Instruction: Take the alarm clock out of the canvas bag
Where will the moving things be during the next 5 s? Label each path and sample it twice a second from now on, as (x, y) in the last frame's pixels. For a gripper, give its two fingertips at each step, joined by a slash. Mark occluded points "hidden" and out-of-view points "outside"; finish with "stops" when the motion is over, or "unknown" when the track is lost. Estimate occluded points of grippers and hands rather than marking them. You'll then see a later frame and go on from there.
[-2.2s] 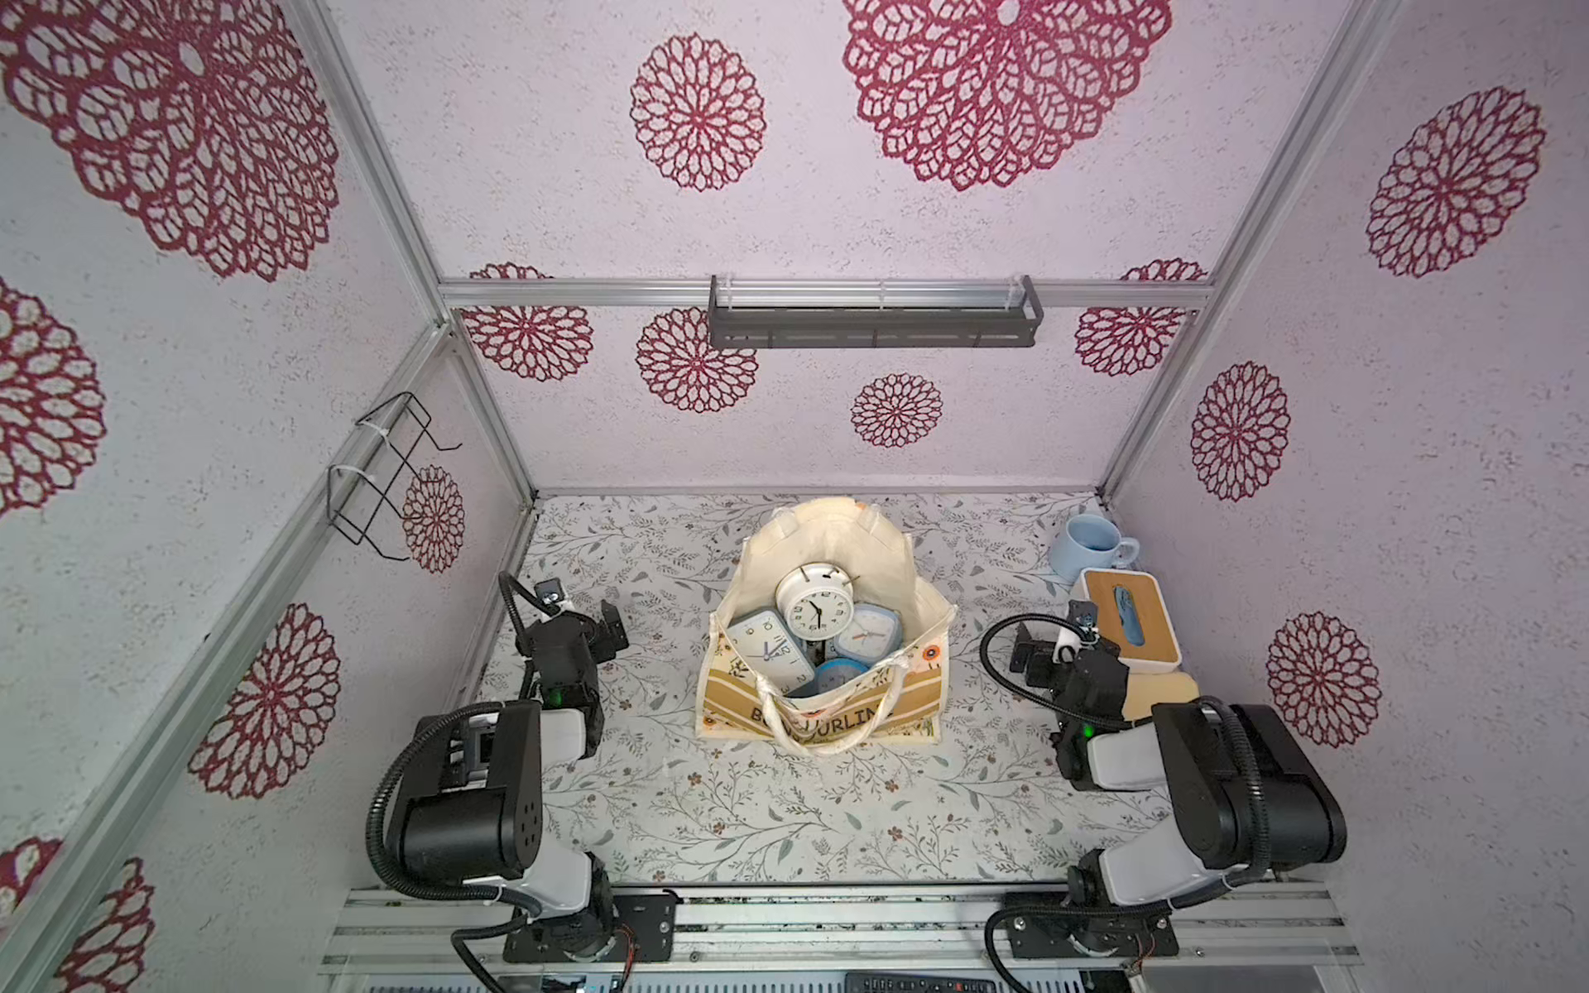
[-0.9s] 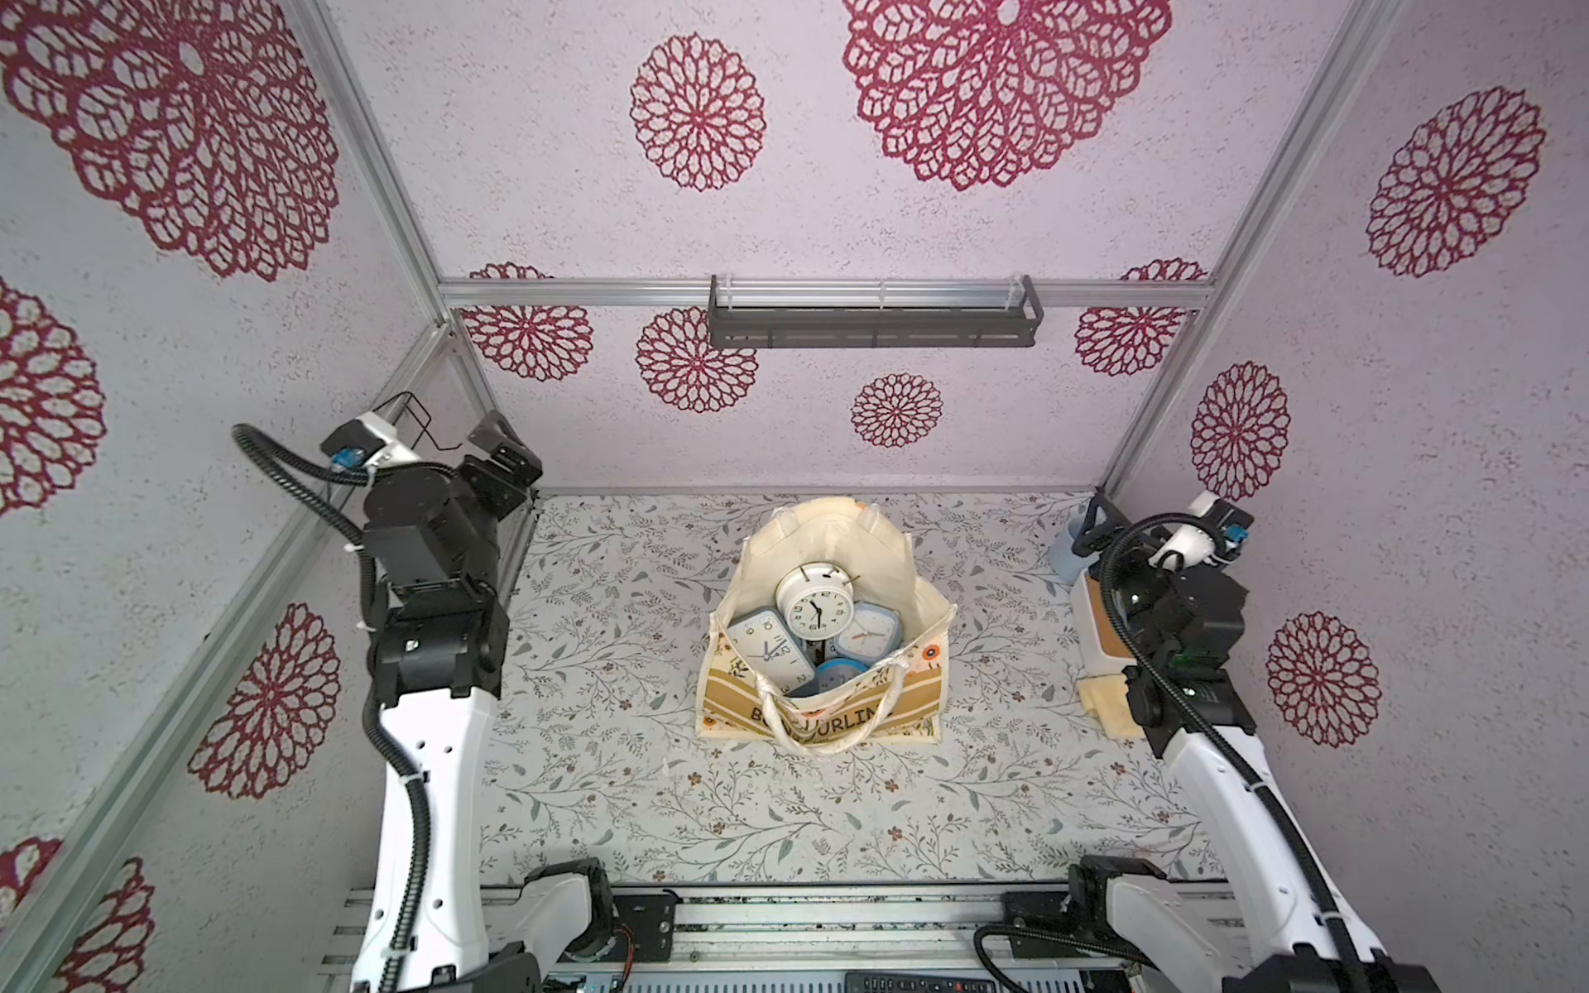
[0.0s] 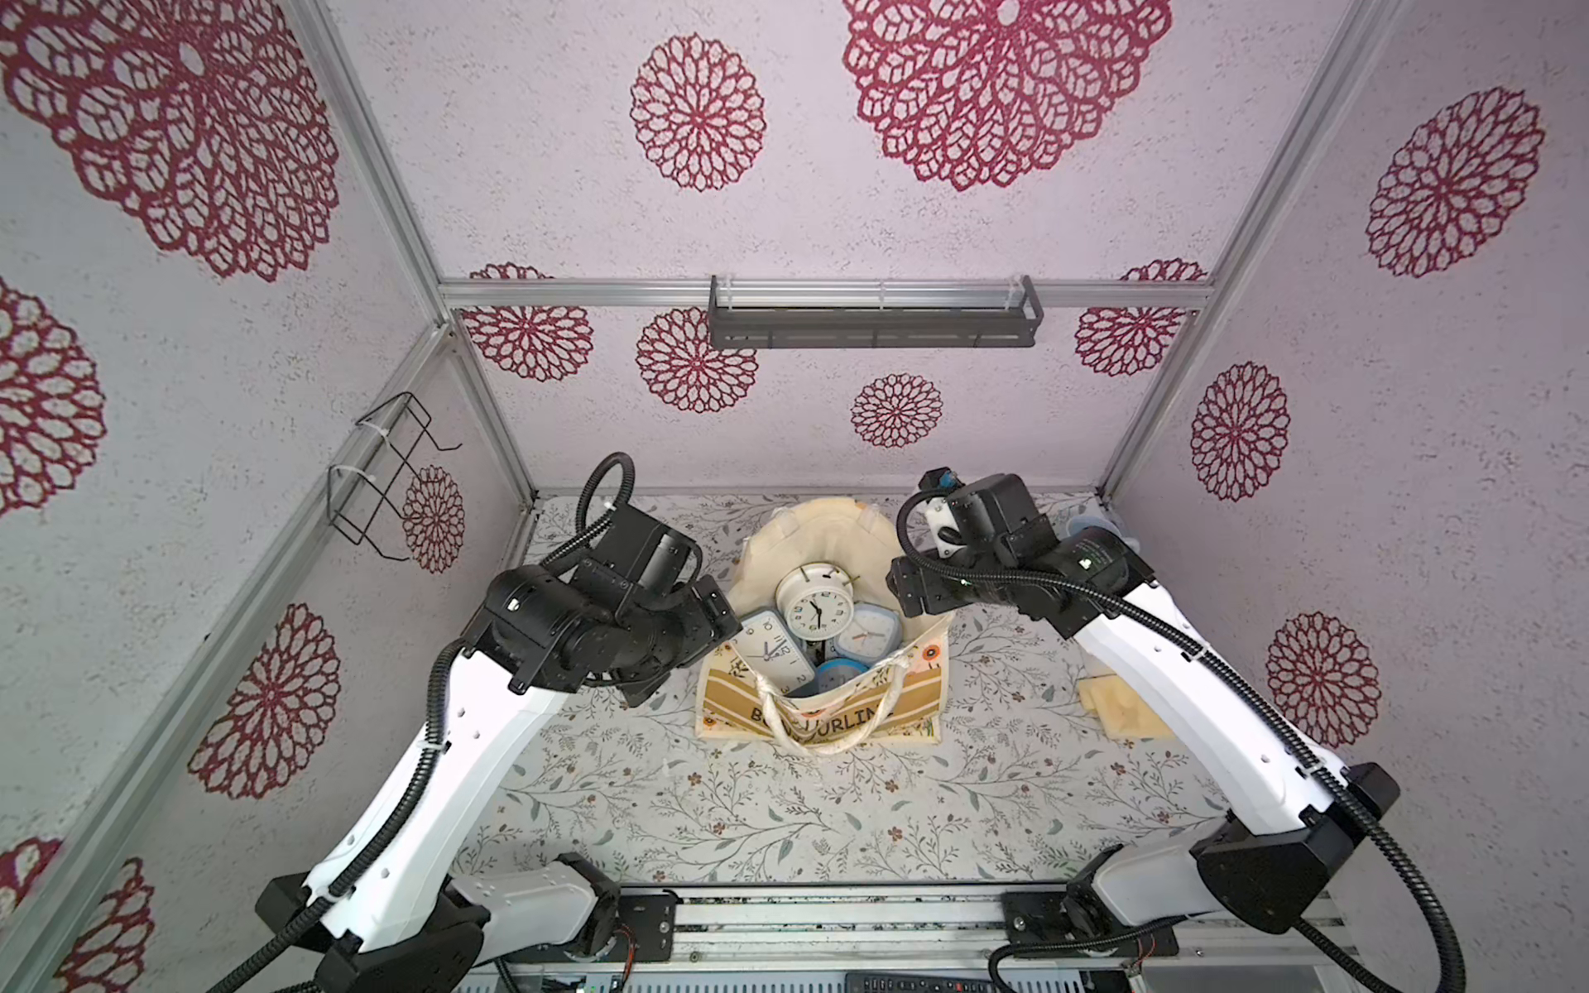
cream canvas bag: (824, 631) (821, 641) (818, 652) (815, 661) (817, 663) (817, 663) (815, 663) (802, 660) (743, 651) (703, 648) (703, 648)
white round alarm clock: (814, 601) (814, 605) (814, 615) (811, 630) (809, 636) (809, 638) (808, 638) (792, 619) (781, 561) (797, 516) (831, 538)
blue rectangular alarm clock: (767, 653) (770, 665) (770, 684) (766, 706) (760, 709) (760, 705) (758, 704) (741, 692) (680, 682) (641, 680) hidden
robot's left gripper: (671, 669)/(732, 624) (730, 663)/(741, 653) (710, 718)/(710, 718) (699, 724)/(699, 724) (689, 718)/(689, 718) (687, 713)/(687, 713) (685, 711)/(685, 711) (678, 699)/(678, 699) (604, 656)/(604, 656) (559, 635)/(598, 610) (656, 537)/(713, 530)
robot's right gripper: (890, 584)/(949, 566) (902, 643)/(955, 622) (886, 664)/(942, 641) (829, 625)/(859, 565) (800, 662)/(794, 600) (818, 655)/(805, 587) (818, 646)/(811, 608) (813, 647)/(807, 610) (791, 566)/(802, 523) (808, 526)/(834, 495) (916, 496)/(949, 496)

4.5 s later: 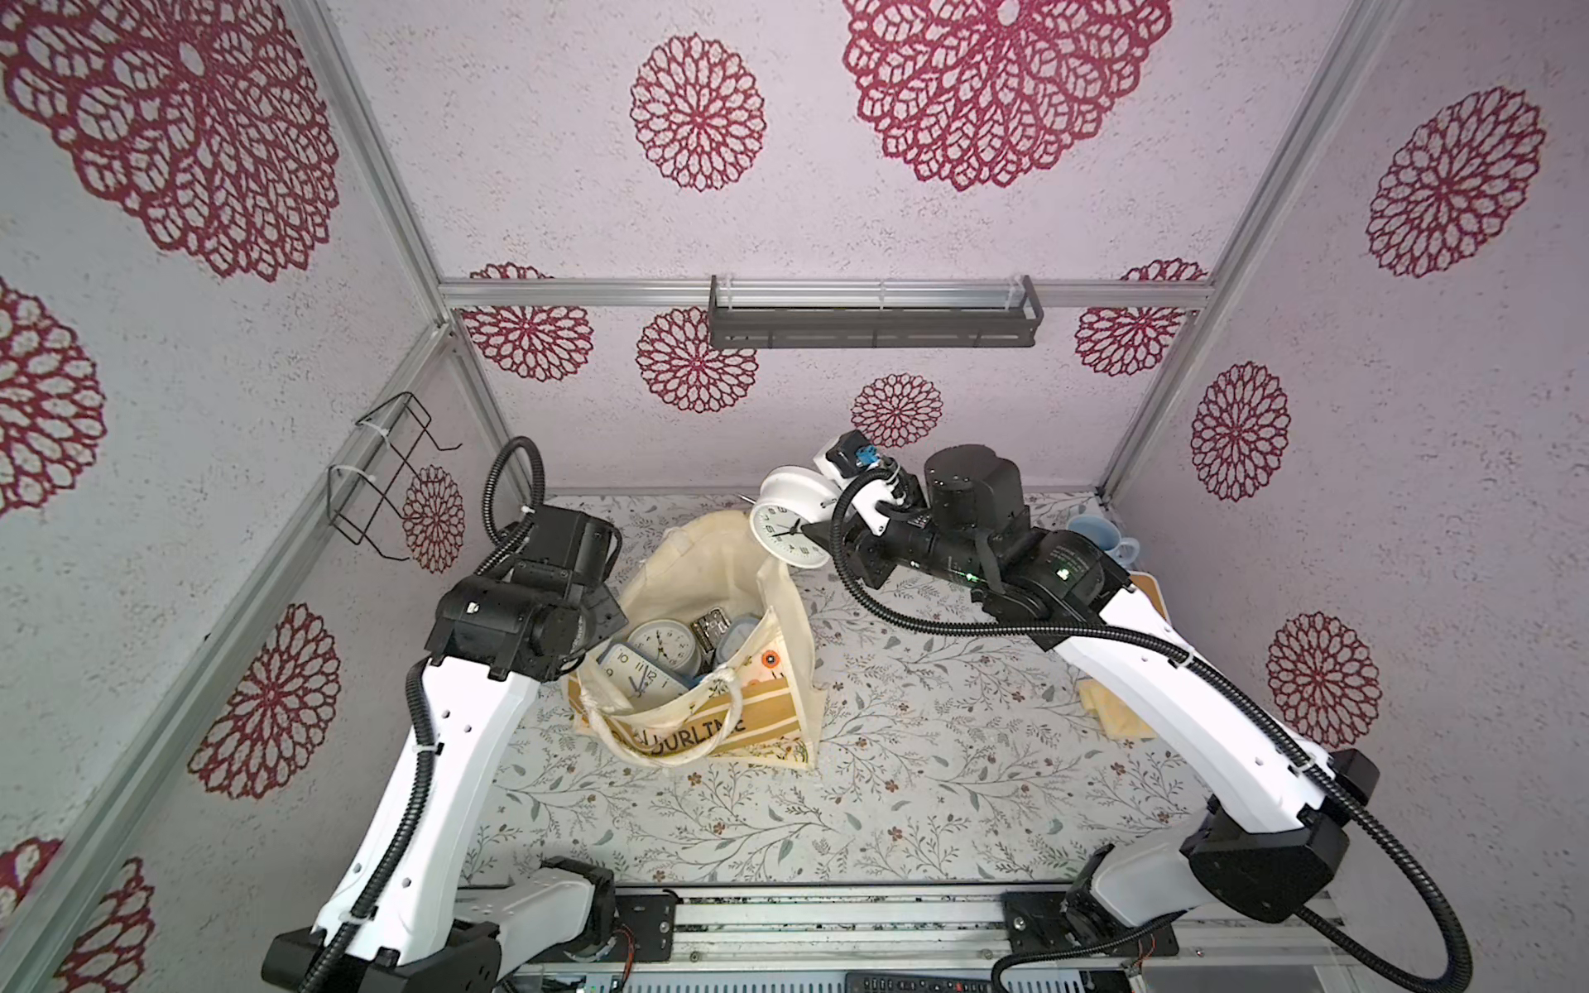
cream canvas bag: (703, 648) (703, 648) (703, 648) (703, 648) (703, 648) (703, 648) (703, 648) (704, 649) (704, 659) (705, 676) (710, 685)
white round alarm clock: (797, 516) (831, 538) (865, 561) (866, 591) (859, 589) (852, 588) (844, 586) (844, 586) (844, 586) hidden hidden
silver round alarm clock: (663, 653) hidden hidden hidden hidden hidden hidden (664, 653) (673, 655) (688, 659) (695, 660)
robot's left gripper: (559, 635)/(598, 610) (656, 537)/(713, 530) (766, 566)/(823, 584) (805, 572)/(862, 598) (802, 567)/(863, 592) (738, 576)/(808, 580) (647, 675)/(714, 653) (635, 744)/(691, 702) (624, 737)/(657, 695) (626, 673)/(669, 623) (652, 706)/(652, 706)
robot's right gripper: (808, 526)/(834, 495) (916, 496)/(949, 496) (911, 543)/(932, 556) (883, 572)/(900, 586) (855, 569)/(877, 587) (886, 566)/(918, 582) (786, 519)/(828, 505) (740, 540)/(778, 528) (784, 570)/(787, 568) (788, 636)/(792, 634) (772, 624)/(780, 621)

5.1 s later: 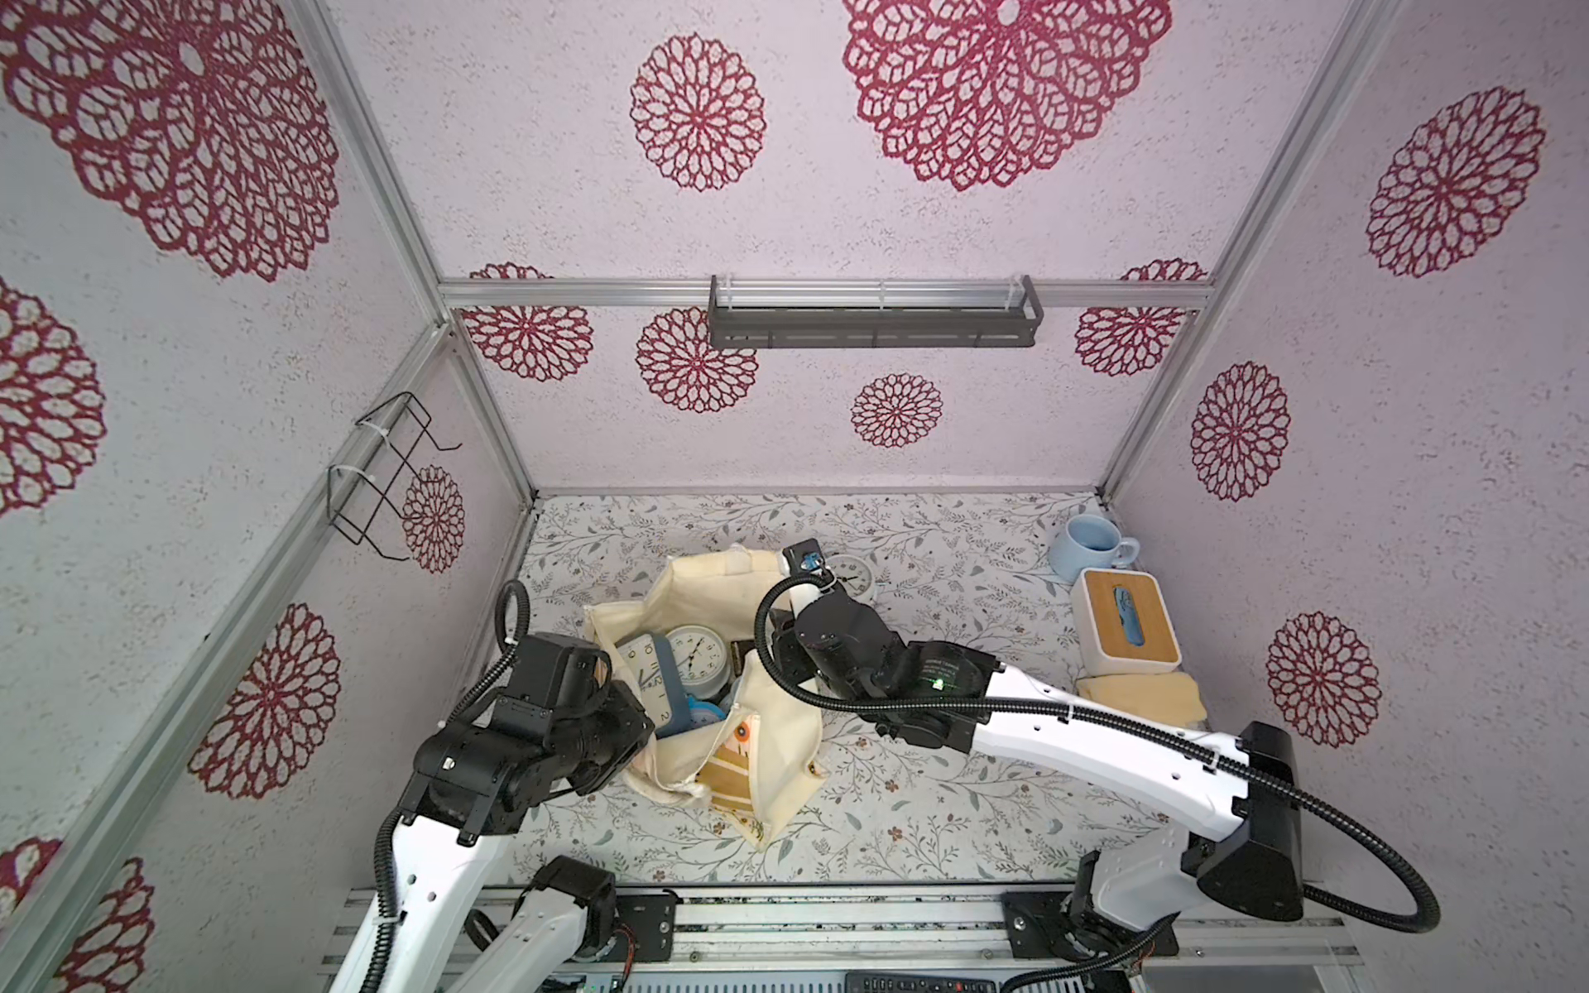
blue rectangular alarm clock: (651, 683) (645, 692) (644, 694) (649, 694) (649, 694) (648, 693) (647, 693) (643, 692) (644, 690) (653, 681) (698, 643)
robot's left gripper: (652, 729)/(652, 729) (637, 750)/(637, 750) (610, 750)/(610, 750) (615, 742)/(615, 742) (617, 745)/(617, 745) (615, 744)/(615, 744) (615, 744)/(615, 744) (612, 742)/(612, 742) (611, 742)/(611, 742) (604, 741)/(604, 741) (603, 724)/(603, 724)
robot's right gripper: (768, 615)/(790, 606) (665, 572)/(679, 561) (640, 707)/(676, 678) (626, 685)/(677, 662) (626, 678)/(663, 663) (637, 671)/(654, 664) (623, 673)/(662, 659) (622, 664)/(651, 656) (622, 660)/(647, 655) (644, 644)/(669, 636) (700, 601)/(724, 594)

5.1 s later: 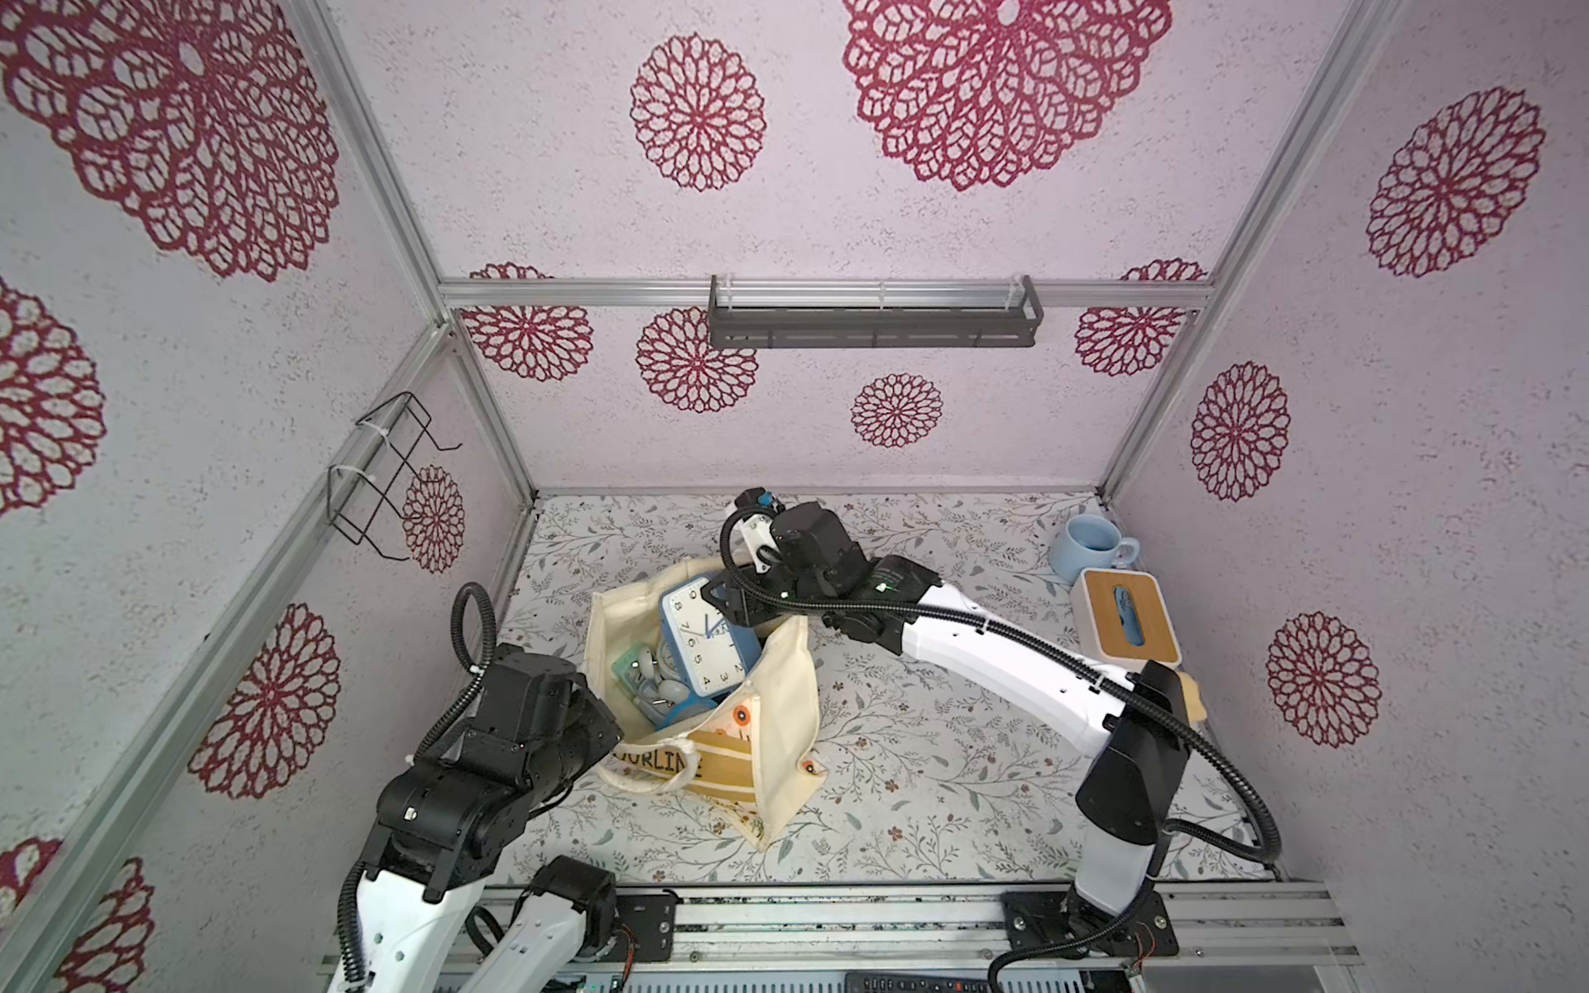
cream canvas bag: (708, 693) (708, 693) (708, 693) (708, 693) (708, 693) (708, 693) (708, 693) (708, 693) (708, 693) (709, 685) (712, 655)
blue rectangular alarm clock: (708, 636) (710, 583) (829, 528) (932, 569) (953, 611) (938, 603) stops
robot's left gripper: (603, 718)/(607, 714) (587, 661)/(620, 643) (636, 566)/(676, 557) (835, 567)/(881, 580) (879, 605)/(925, 625) (860, 604)/(911, 618) (747, 645)/(804, 635) (624, 750)/(677, 705) (620, 784)/(665, 726) (625, 743)/(653, 685) (646, 692)/(652, 683)
robot's right gripper: (705, 590)/(728, 582) (710, 535)/(731, 525) (805, 454)/(827, 449) (987, 536)/(1007, 547) (965, 575)/(981, 590) (954, 564)/(968, 578) (958, 567)/(986, 588) (809, 520)/(847, 505) (764, 595)/(799, 569) (776, 583)/(778, 582) (773, 550)/(774, 549)

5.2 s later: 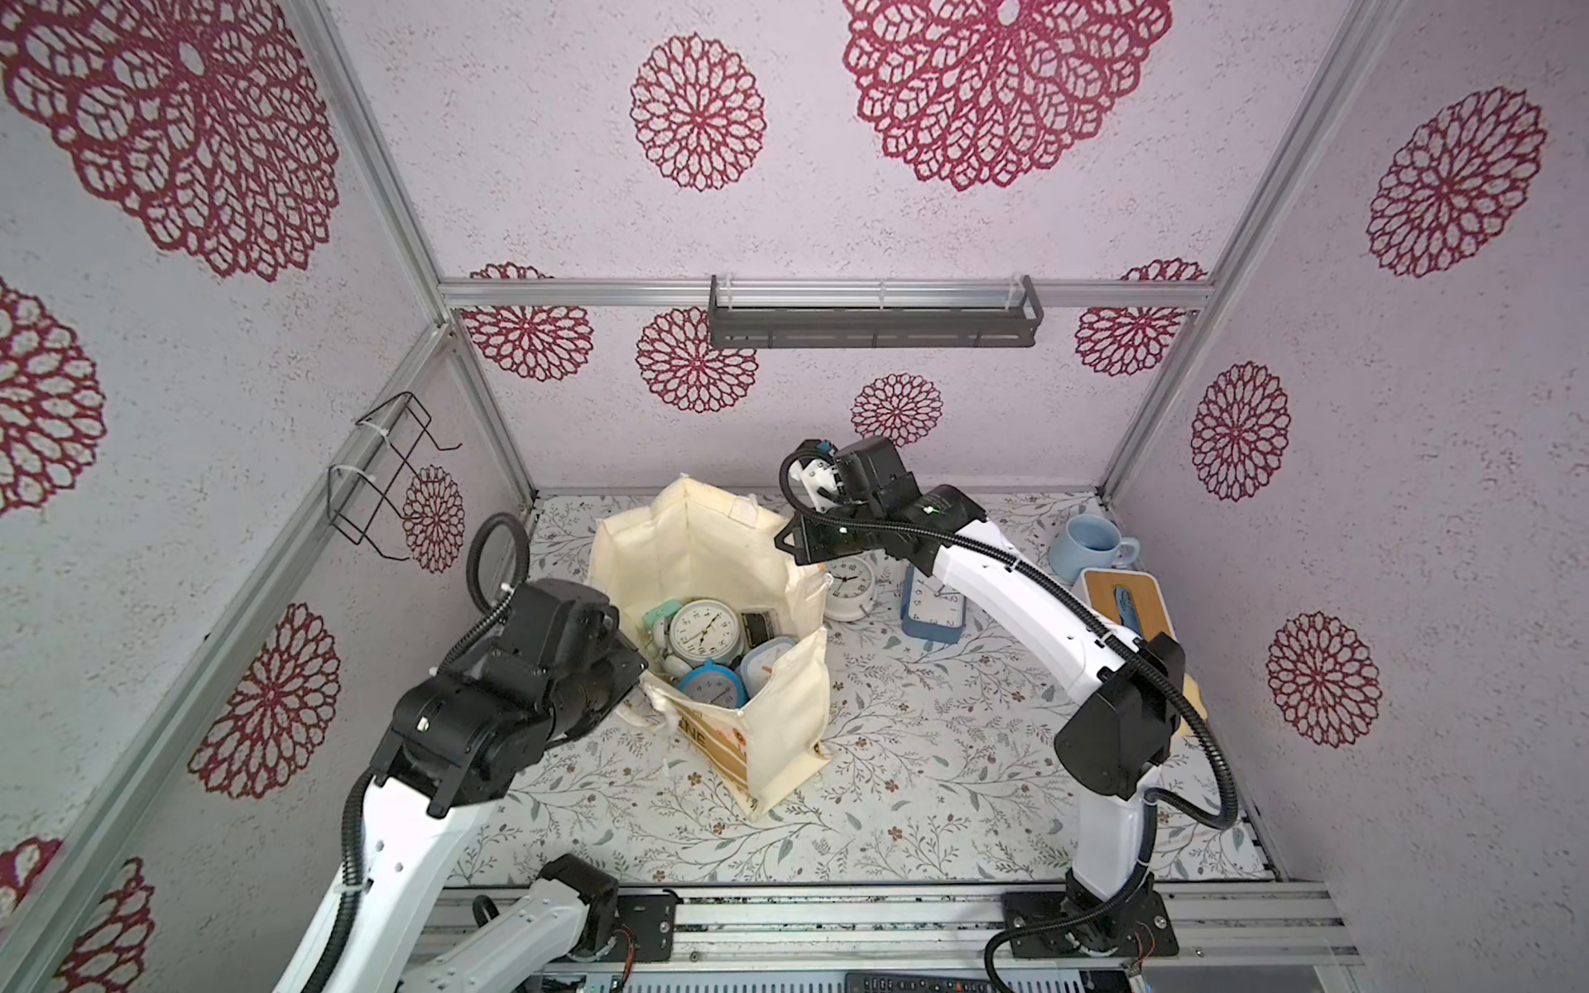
silver round alarm clock: (703, 633) (717, 628) (723, 627) (724, 629) (728, 634) (732, 641) (735, 645) hidden hidden hidden hidden
robot's left gripper: (627, 656)/(627, 656) (620, 595)/(620, 595) (635, 557)/(635, 557) (667, 596)/(667, 596) (661, 588)/(661, 588) (665, 611)/(665, 611) (676, 615)/(676, 615) (674, 602)/(674, 602) stops
robot's right gripper: (777, 540)/(779, 539) (788, 597)/(790, 597) (787, 639)/(812, 640) (750, 641)/(777, 627) (707, 795)/(730, 765) (734, 665)/(775, 640) (723, 639)/(769, 634) (676, 627)/(712, 609) (666, 626)/(701, 603) (679, 616)/(695, 605) (733, 624)/(734, 623)

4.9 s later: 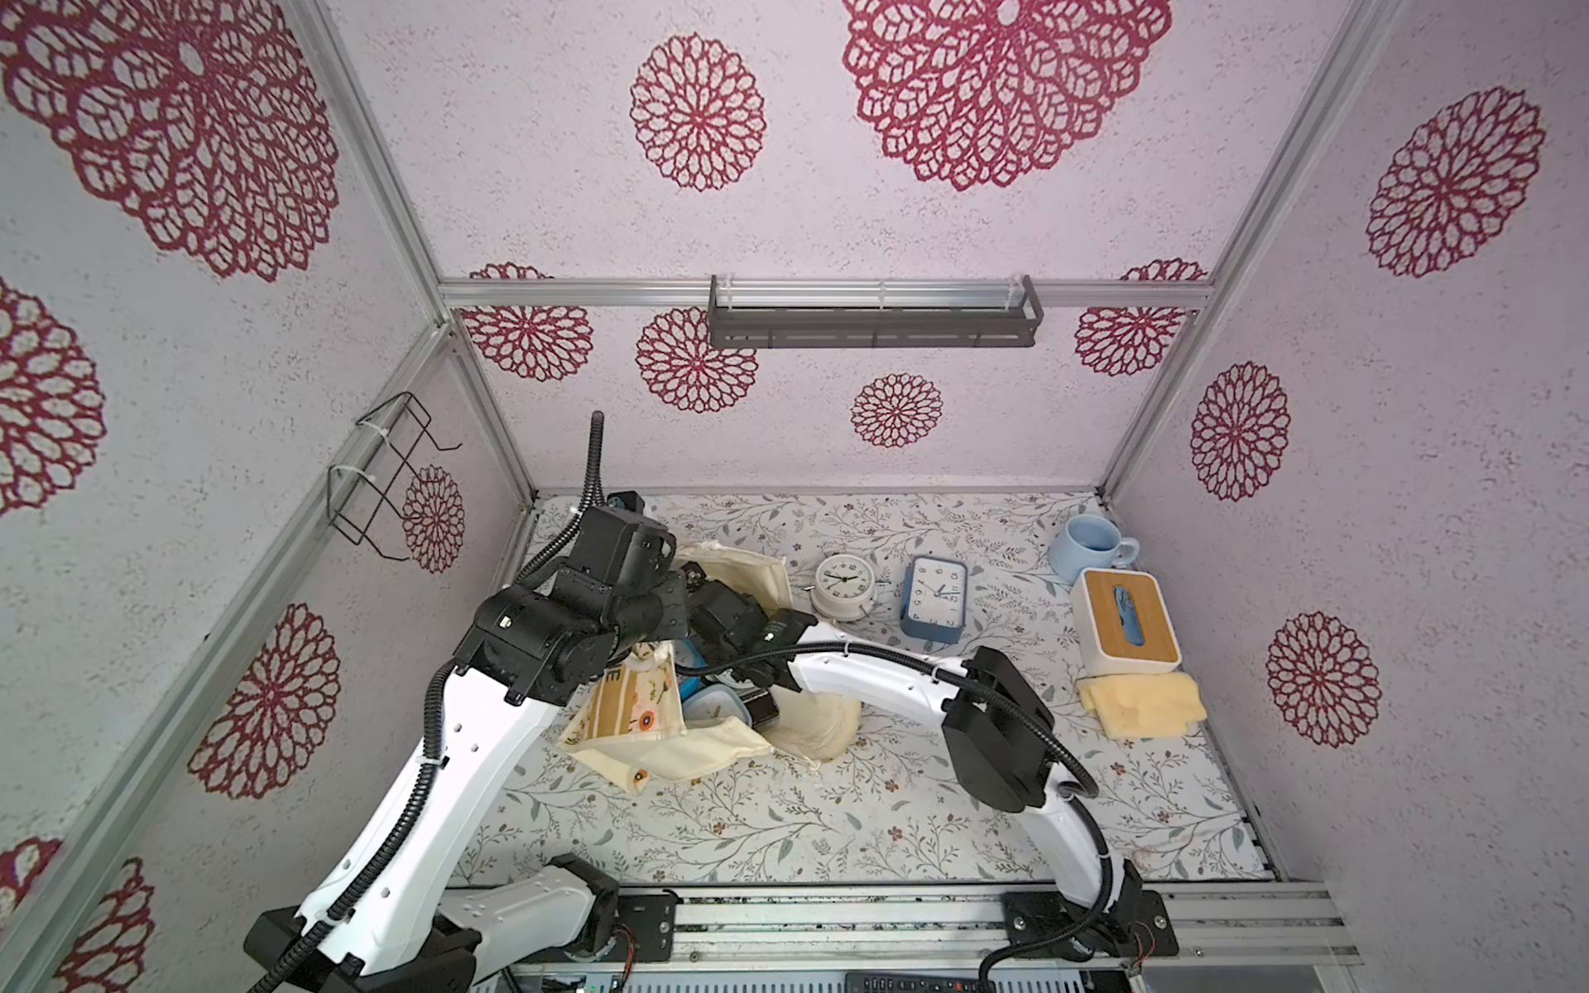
cream canvas bag: (708, 668) (709, 671) (710, 673) (710, 673) (710, 673) (707, 671) (705, 670) (698, 668) (688, 669) (677, 671) (675, 675)
silver round alarm clock: hidden hidden (735, 650) (736, 649) (732, 643) (731, 644) (730, 645) (725, 645) (712, 647) (699, 650) (695, 660)
robot's left gripper: (666, 596)/(666, 596) (673, 614)/(673, 614) (697, 645)/(697, 645) (703, 644)/(703, 644) (699, 643)/(699, 643) (697, 642)/(697, 642) (698, 649)/(698, 649) (704, 649)/(704, 649) (687, 644)/(687, 644) (681, 648)/(681, 648) (675, 634)/(675, 634)
robot's right gripper: (722, 619)/(724, 618) (744, 660)/(779, 642) (735, 660)/(776, 674) (724, 648)/(765, 672) (738, 659)/(755, 666) (722, 638)/(733, 637) (716, 648)/(760, 653) (700, 633)/(739, 651) (707, 646)/(723, 650) (661, 628)/(662, 628) (718, 657)/(719, 656)

